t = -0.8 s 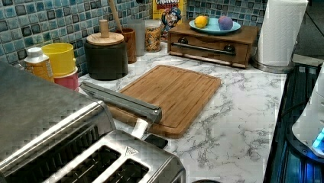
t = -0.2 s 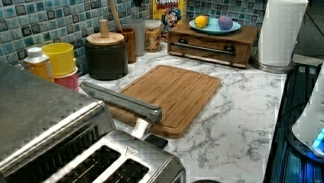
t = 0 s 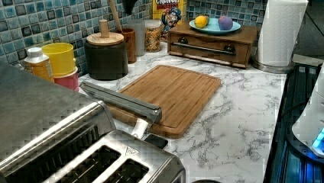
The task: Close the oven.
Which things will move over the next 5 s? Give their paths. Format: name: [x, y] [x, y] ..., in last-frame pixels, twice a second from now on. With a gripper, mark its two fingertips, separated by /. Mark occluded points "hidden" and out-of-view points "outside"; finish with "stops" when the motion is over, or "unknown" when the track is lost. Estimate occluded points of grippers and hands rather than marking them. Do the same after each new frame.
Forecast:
black robot gripper: [126, 14]/[129, 15] [122, 34]/[125, 36] [123, 54]/[126, 55] [120, 77]/[124, 79] [119, 90]/[123, 92] [125, 96]/[129, 97] [128, 100]/[131, 101] [127, 102]/[131, 103] [124, 103]/[127, 104] [122, 102]/[126, 104] [122, 101]/[125, 102]

